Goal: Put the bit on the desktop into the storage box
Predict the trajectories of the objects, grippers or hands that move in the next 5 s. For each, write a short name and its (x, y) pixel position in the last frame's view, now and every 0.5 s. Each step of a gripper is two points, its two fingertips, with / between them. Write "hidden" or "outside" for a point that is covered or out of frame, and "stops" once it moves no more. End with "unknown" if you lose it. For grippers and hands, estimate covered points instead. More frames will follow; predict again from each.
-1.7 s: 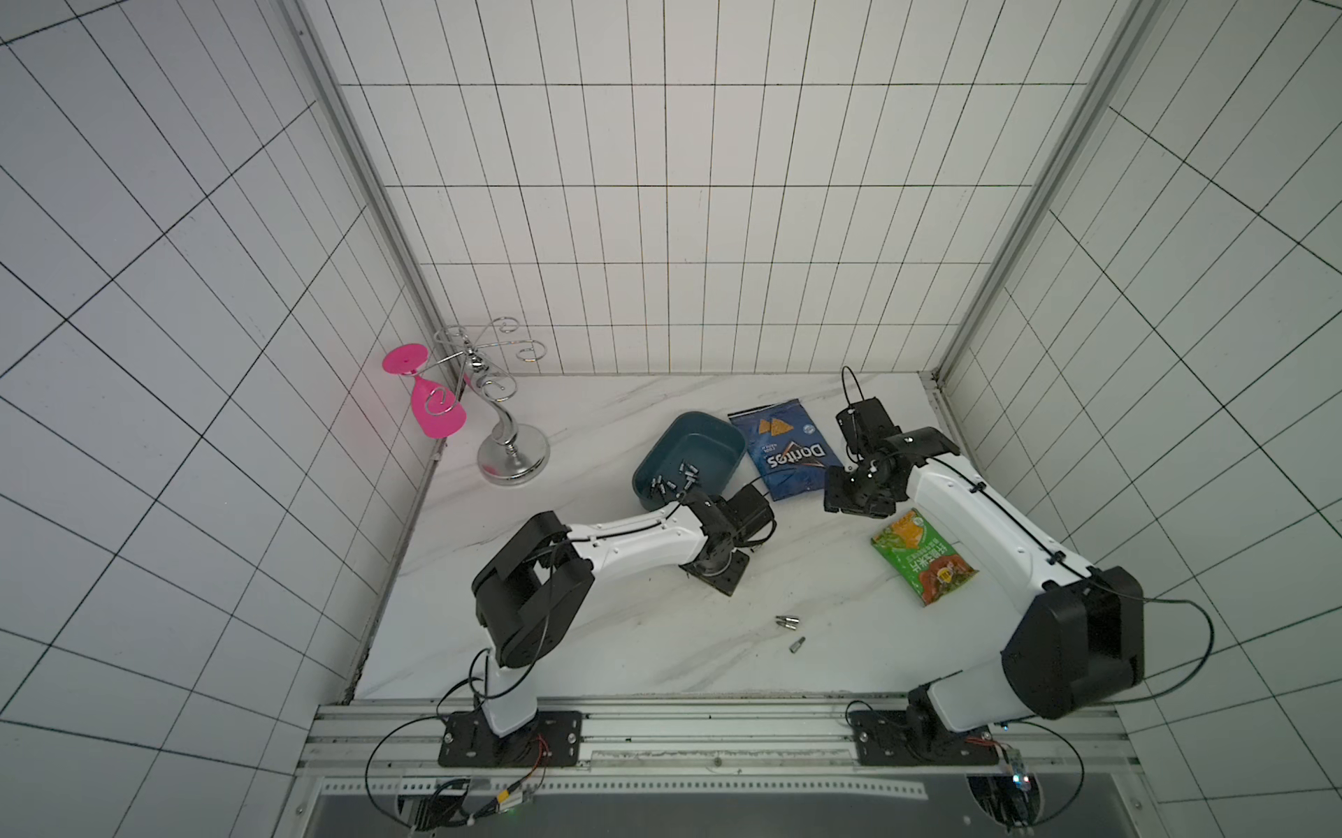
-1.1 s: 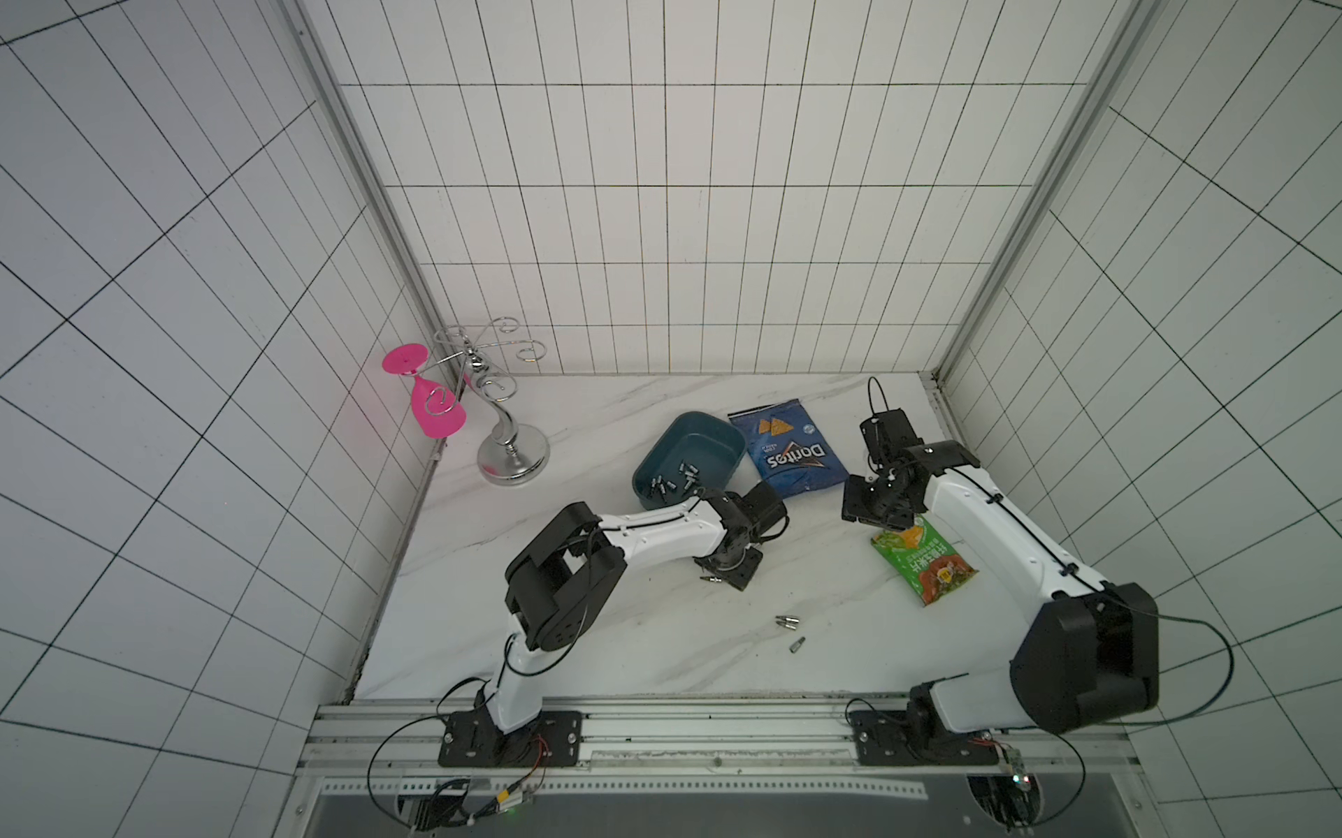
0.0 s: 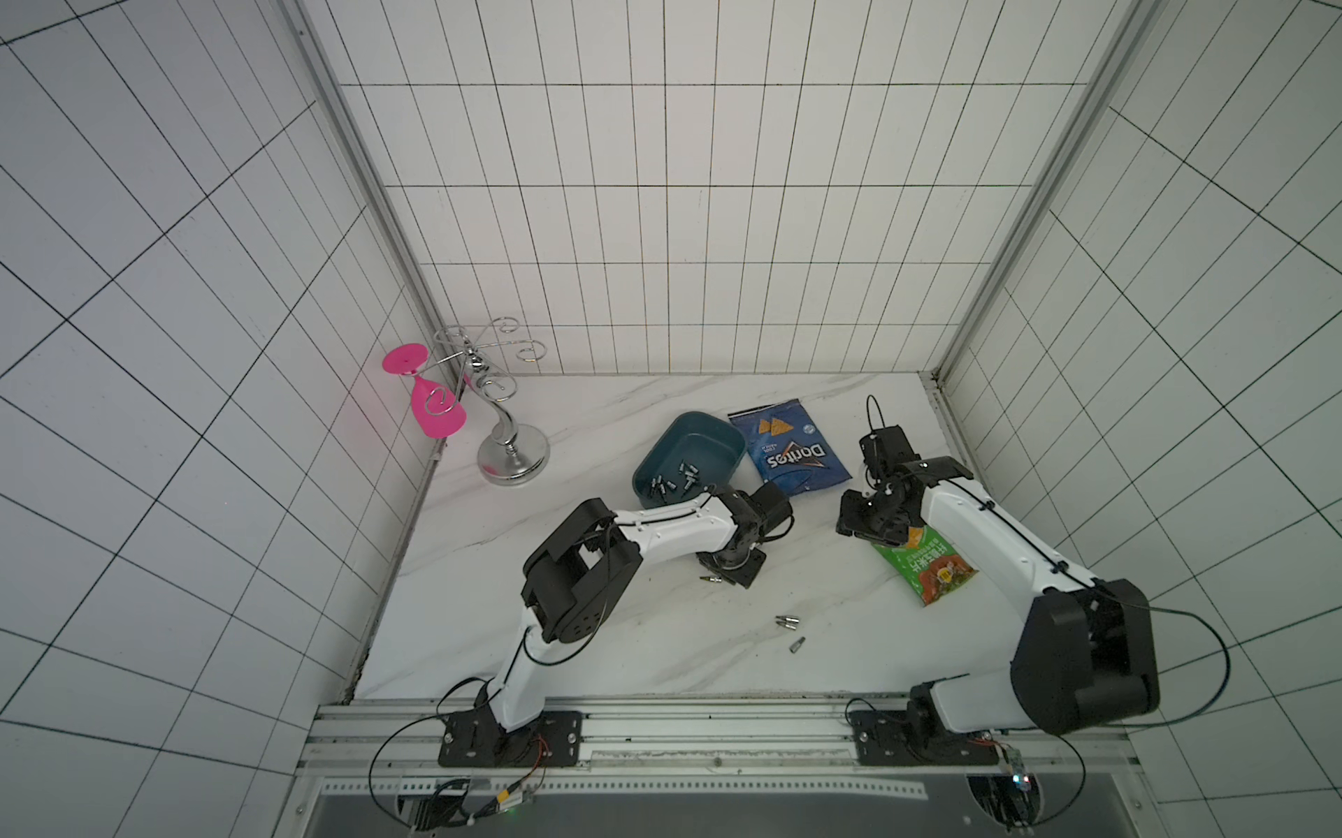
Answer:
robot's left gripper: (728, 573)/(733, 576) (735, 552)/(740, 555) (706, 459)/(711, 461) (693, 463)/(698, 464) (707, 454)/(712, 455) (710, 457)/(714, 458) (704, 456)/(723, 460) (688, 429)/(713, 433) (654, 469)/(681, 471) (642, 480)/(671, 481) (640, 482)/(669, 482)
robot's right gripper: (838, 529)/(864, 536) (832, 544)/(859, 551) (816, 543)/(843, 547) (790, 560)/(816, 558) (788, 576)/(813, 571) (781, 585)/(806, 579) (780, 588)/(806, 582) (753, 560)/(782, 552) (747, 548)/(774, 538) stops

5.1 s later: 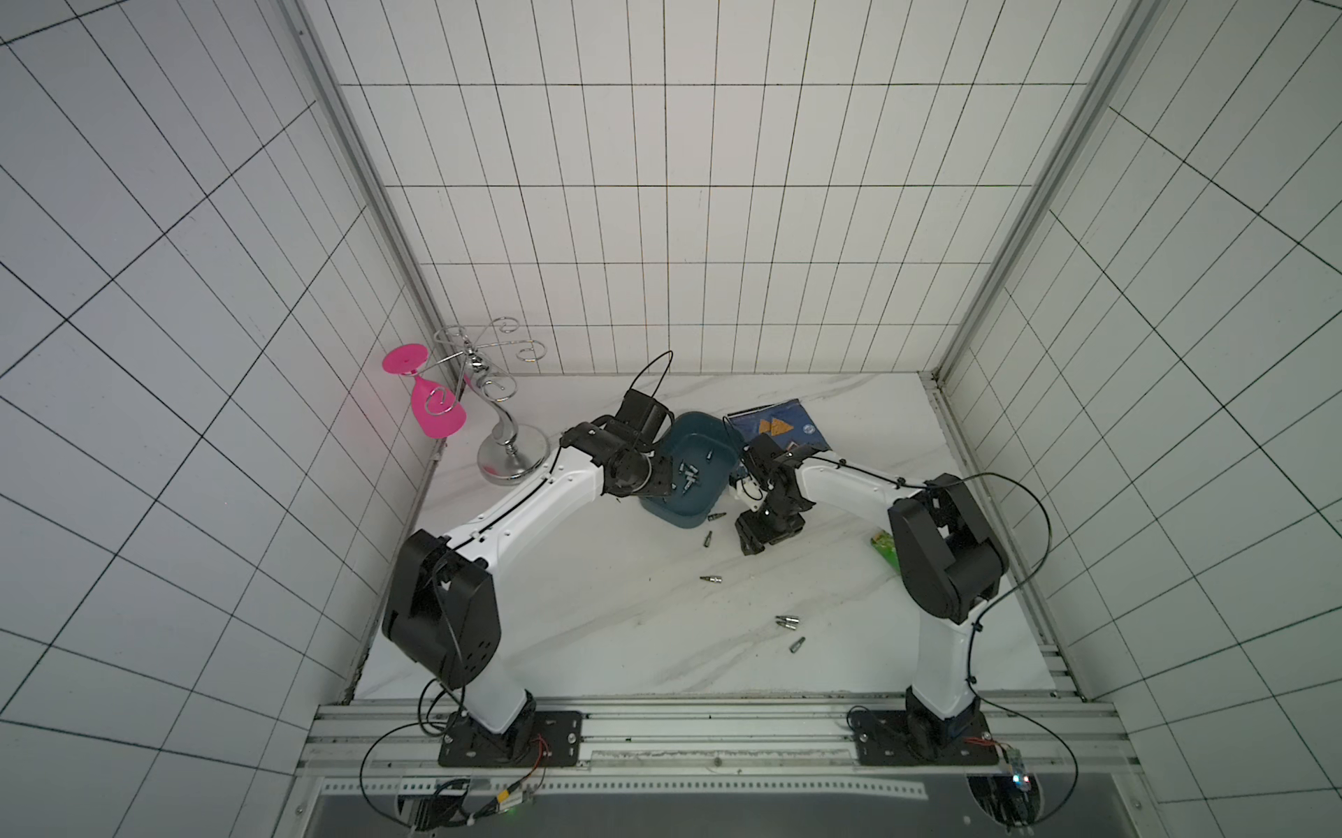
robot's left gripper: (639, 481)/(668, 482) (637, 483)/(666, 484) (633, 486)/(662, 486) (630, 486)/(660, 486) (629, 487)/(659, 486) (628, 488)/(657, 488) (627, 489)/(657, 489) (626, 491)/(655, 491) (625, 509)/(654, 508) (646, 558)/(676, 558) (643, 569)/(674, 568)
robot's right gripper: (745, 552)/(769, 541) (751, 555)/(773, 542) (748, 552)/(770, 538) (746, 550)/(767, 537) (746, 553)/(766, 539) (747, 555)/(765, 542) (750, 553)/(764, 543) (751, 554)/(764, 544) (749, 527)/(763, 518) (718, 460)/(732, 451) (708, 449)/(723, 441)

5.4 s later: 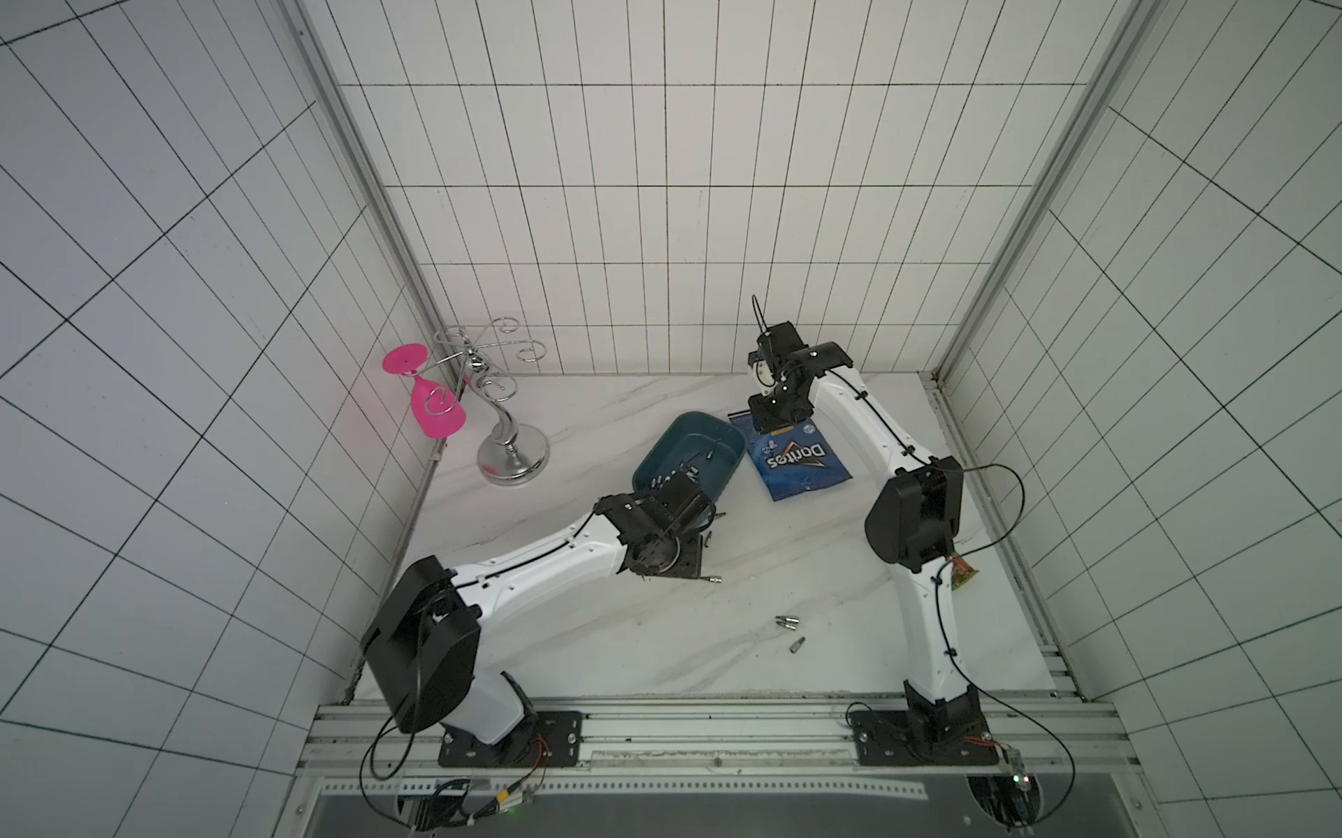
robot's left gripper: (665, 561)/(697, 563) (687, 562)/(719, 565) (691, 567)/(724, 569) (691, 572)/(724, 574) (693, 572)/(725, 574) (694, 576)/(727, 577) (689, 578)/(723, 577) stops
robot's right gripper: (756, 427)/(775, 421) (776, 425)/(795, 421) (765, 437)/(782, 434) (765, 444)/(780, 441) (770, 447)/(775, 446) (768, 425)/(773, 424) (703, 431)/(707, 429) (694, 466)/(699, 465) stops

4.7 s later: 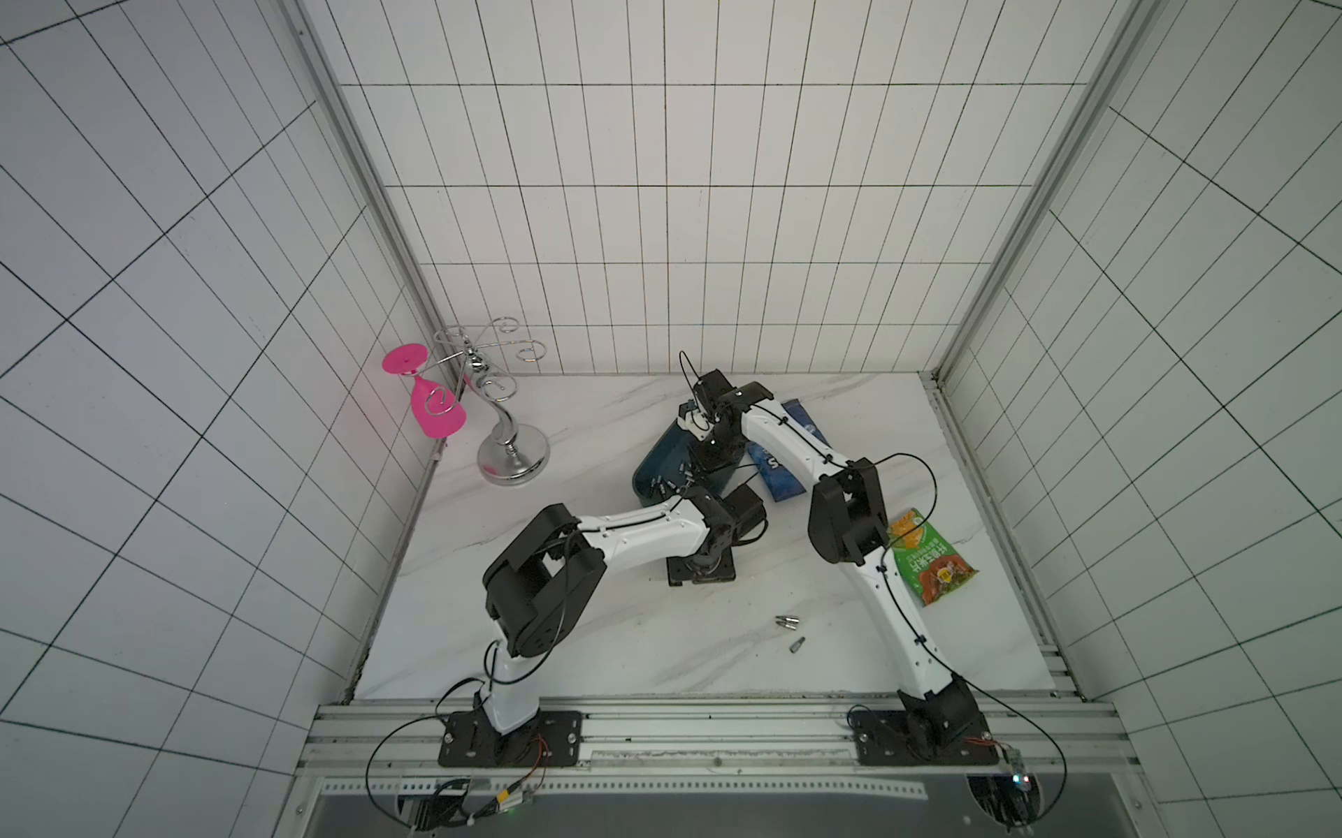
robot's left gripper: (681, 578)/(715, 575) (685, 580)/(718, 577) (697, 587)/(723, 586) (705, 590)/(716, 589) (708, 591)/(714, 591) (718, 531)/(724, 531) (687, 483)/(693, 482) (681, 474)/(686, 474) (680, 481)/(685, 480) stops
robot's right gripper: (694, 473)/(705, 469) (700, 466)/(710, 461) (711, 452)/(724, 447) (729, 451)/(744, 445) (762, 471)/(784, 465) (793, 510)/(819, 508) (782, 557)/(811, 552) (774, 579)/(803, 571) (773, 599)/(799, 589) (781, 616)/(806, 607) (790, 625)/(816, 616)

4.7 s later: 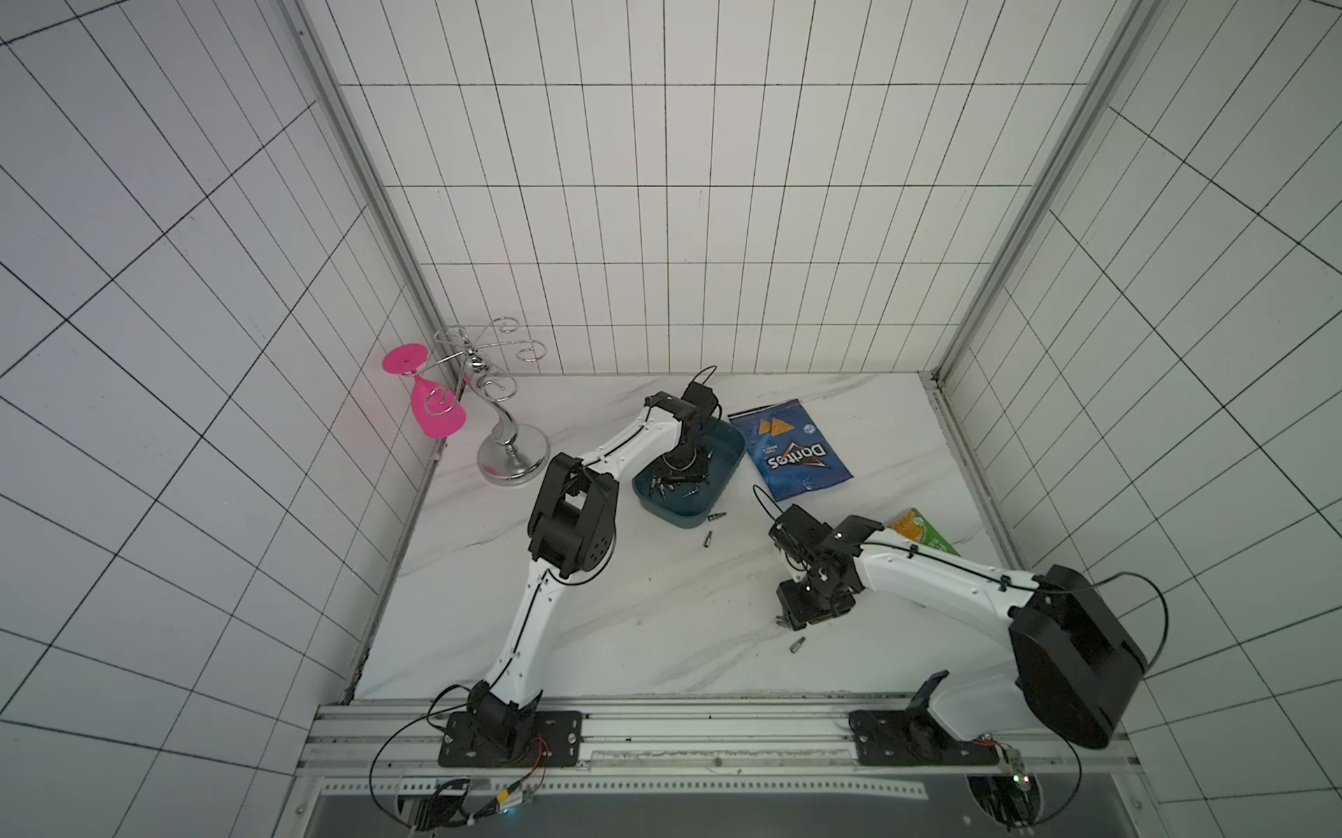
robot's left gripper: (678, 483)/(694, 482) (677, 479)/(695, 478) (676, 469)/(696, 468) (672, 476)/(693, 475) (668, 501)/(690, 501) (687, 538)/(713, 539) (692, 576)/(719, 576) (713, 603)/(741, 606) (718, 606)/(747, 609) (727, 607)/(755, 610) (743, 612)/(771, 616)
robot's right gripper: (787, 623)/(813, 615) (791, 626)/(817, 617) (787, 623)/(813, 614) (787, 615)/(811, 607) (797, 606)/(807, 603) (799, 602)/(804, 600) (777, 499)/(782, 498) (735, 451)/(740, 450) (710, 458)/(714, 456) (704, 463)/(708, 461) (704, 469)/(707, 467)

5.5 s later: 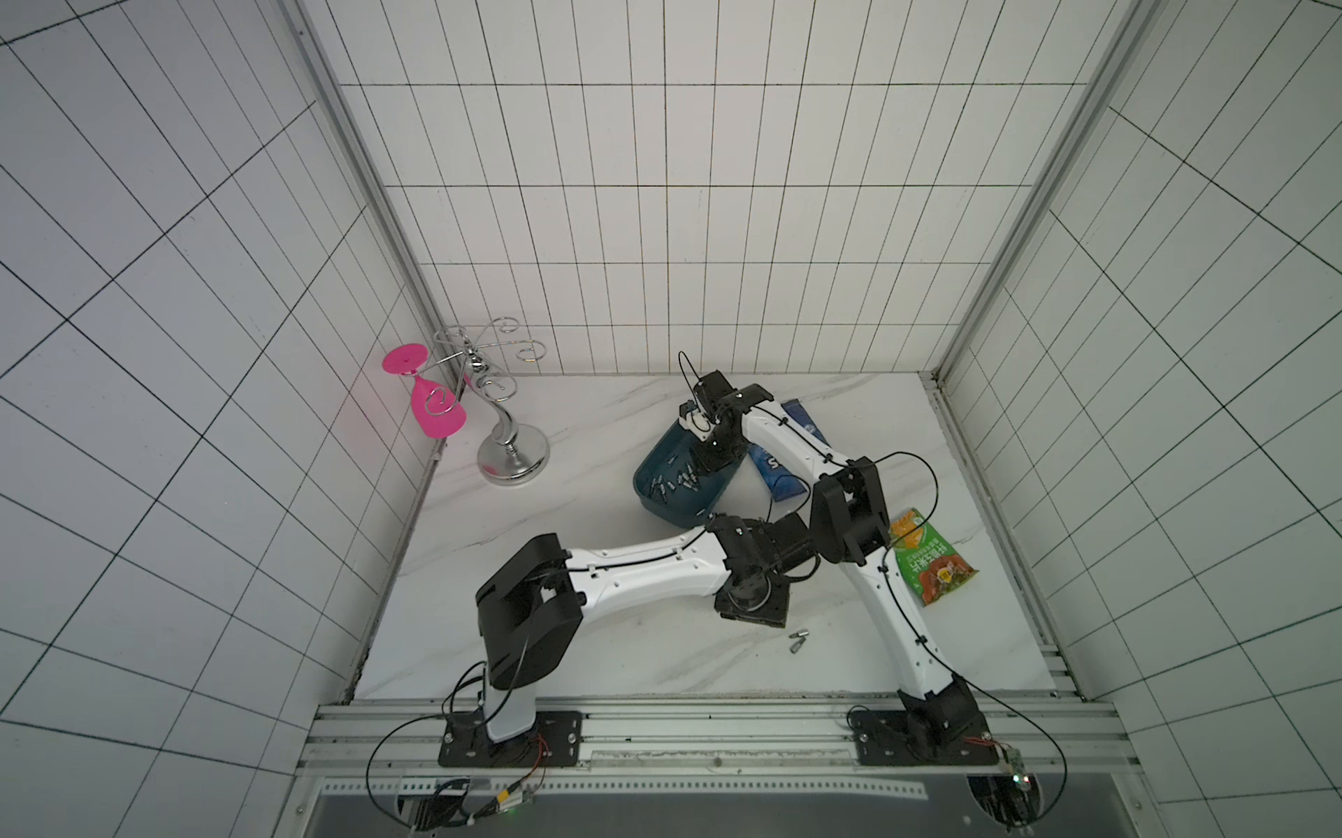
robot's left gripper: (748, 613)/(778, 618) (766, 615)/(800, 620) (772, 623)/(821, 627) (771, 636)/(820, 639) (775, 637)/(821, 639) (778, 639)/(813, 641) (784, 641)/(807, 642) (785, 640)/(809, 641) (784, 640)/(813, 641) (781, 639)/(811, 640) (775, 633)/(804, 634)
robot's right gripper: (698, 471)/(713, 463) (747, 408)/(773, 399) (833, 427)/(865, 426) (848, 425)/(880, 427) stops

